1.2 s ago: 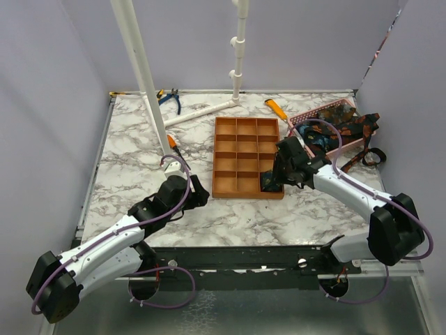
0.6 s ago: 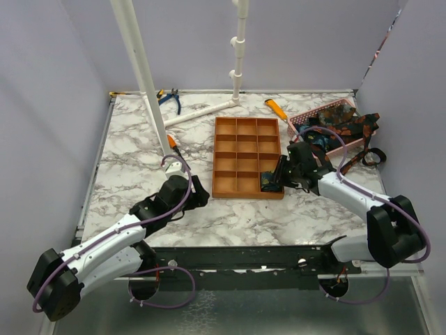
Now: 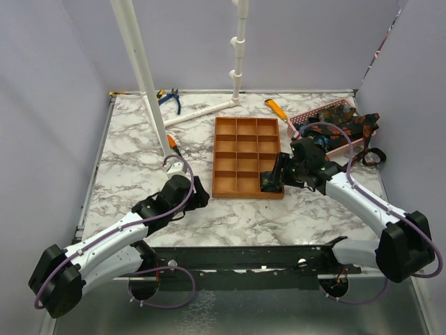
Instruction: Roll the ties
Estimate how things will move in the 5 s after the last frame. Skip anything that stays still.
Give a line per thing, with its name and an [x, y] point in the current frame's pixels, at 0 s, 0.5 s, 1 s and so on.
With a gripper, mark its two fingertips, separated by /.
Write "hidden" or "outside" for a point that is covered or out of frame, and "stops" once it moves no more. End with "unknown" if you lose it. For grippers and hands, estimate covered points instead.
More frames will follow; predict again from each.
robot's left gripper: [192, 198]/[208, 195] [193, 197]/[209, 194] [194, 196]/[209, 193] [194, 197]/[209, 194] [194, 198]/[209, 195] [194, 194]/[211, 191] [199, 194]/[215, 192] [201, 191]/[218, 189] [201, 191]/[217, 189] [203, 190]/[219, 187] [200, 197]/[216, 194]
robot's right gripper: [270, 179]/[284, 181] [272, 177]/[282, 179] [268, 181]/[275, 183] [268, 181]/[278, 184] [275, 174]/[285, 176] [276, 178]/[288, 180] [273, 189]/[286, 191] [277, 183]/[290, 185] [276, 193]/[287, 197] [276, 162]/[288, 164] [268, 163]/[276, 162]

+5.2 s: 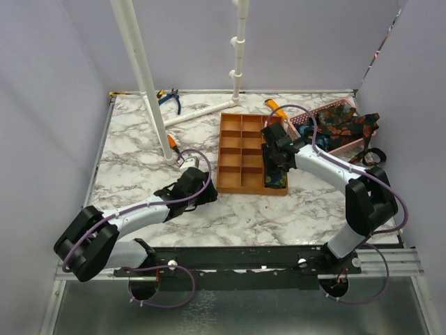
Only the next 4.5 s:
robot's left gripper: [201, 196]/[216, 192] [202, 196]/[217, 193] [196, 185]/[216, 183] [183, 167]/[206, 169] [176, 171]/[200, 173] [175, 171]/[199, 173] [176, 172]/[200, 174] [175, 171]/[199, 173] [170, 170]/[195, 169] [163, 171]/[185, 159]
robot's right gripper: [267, 170]/[275, 169] [266, 159]/[280, 158] [280, 175]/[294, 175] [271, 198]/[281, 200] [268, 195]/[278, 197] [267, 183]/[278, 184] [271, 178]/[284, 180] [271, 177]/[284, 179] [284, 152]/[307, 155] [287, 156]/[309, 161]

